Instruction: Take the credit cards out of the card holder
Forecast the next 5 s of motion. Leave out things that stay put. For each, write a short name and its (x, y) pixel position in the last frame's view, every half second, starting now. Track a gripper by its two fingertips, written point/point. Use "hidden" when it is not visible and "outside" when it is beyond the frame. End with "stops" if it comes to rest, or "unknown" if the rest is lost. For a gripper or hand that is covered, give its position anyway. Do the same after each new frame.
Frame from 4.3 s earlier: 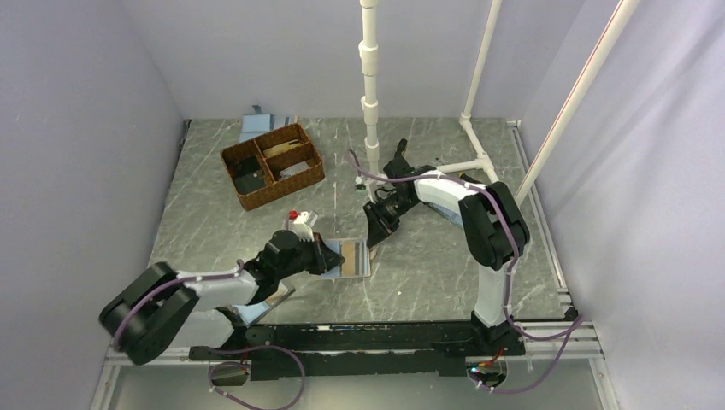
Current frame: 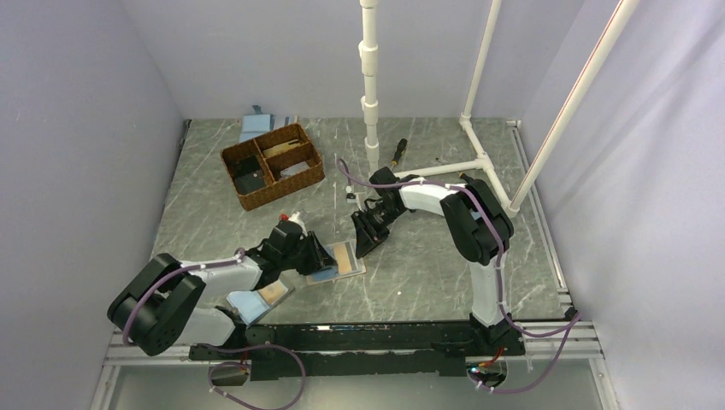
left gripper: (336, 262)/(332, 267) (344, 258)/(336, 265) (346, 257)/(339, 263) (351, 254)/(340, 263) stops

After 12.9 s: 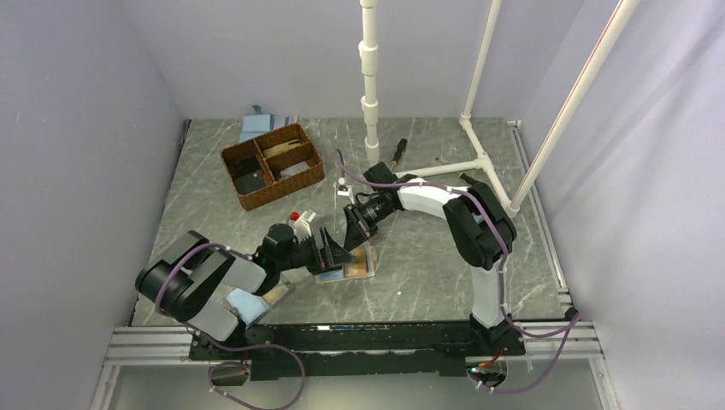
tan card holder with blue sleeves: (344, 263) (340, 264) (334, 265) (334, 260) (334, 252) (333, 244) (339, 240) stops
orange credit card: (356, 263) (350, 264) (344, 265) (343, 260) (341, 252) (339, 243) (343, 239) stops
left gripper: (353, 258)/(342, 267) (349, 260)/(331, 269) (341, 263)/(324, 271) (335, 261)/(322, 268) (333, 255)/(324, 261) (331, 250)/(326, 254) (336, 244)/(333, 249) stops

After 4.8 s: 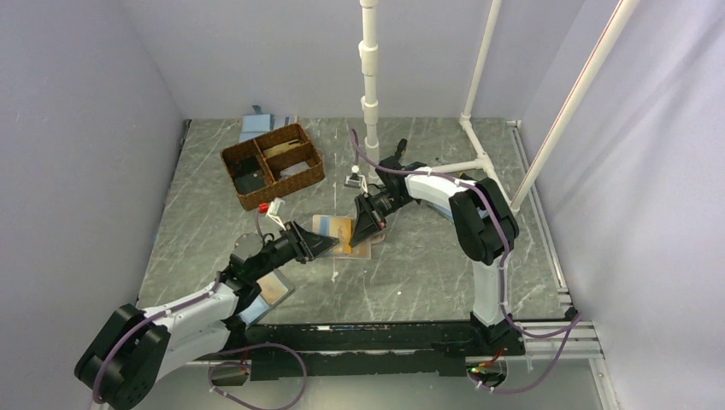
tan card holder with blue sleeves: (342, 237) (341, 237) (344, 238) (337, 237) (320, 253) (326, 261) (332, 258) stops
left gripper: (339, 240)/(335, 245) (336, 240)/(333, 244) (340, 239)/(336, 243) (330, 240)/(327, 245) (322, 248)/(319, 252) (327, 253)/(324, 257) (327, 257)/(324, 261) (323, 254)/(318, 262) (316, 252)/(307, 262) (329, 242)/(321, 250) (342, 232)/(337, 237)

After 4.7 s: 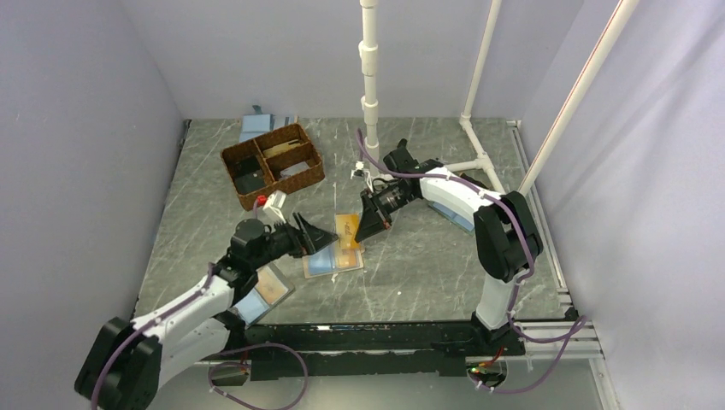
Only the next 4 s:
orange credit card: (348, 232) (348, 234) (341, 234) (298, 193) (263, 163) (257, 144) (263, 135) (271, 134) (276, 134)
left gripper: (339, 236)/(332, 241) (344, 228)/(341, 232) (337, 228)/(334, 231) (295, 189)/(293, 193) (259, 161)/(256, 164) (252, 142)/(250, 145) (257, 133)/(254, 136) (264, 131)/(262, 135) (270, 130)/(267, 134)
right gripper: (355, 240)/(357, 241) (356, 243)/(358, 245) (356, 243)/(361, 246) (385, 242)/(393, 243) (383, 233)/(392, 233) (372, 209)/(381, 208) (364, 195)/(373, 194) (359, 194)/(368, 193) (355, 193)/(364, 193)

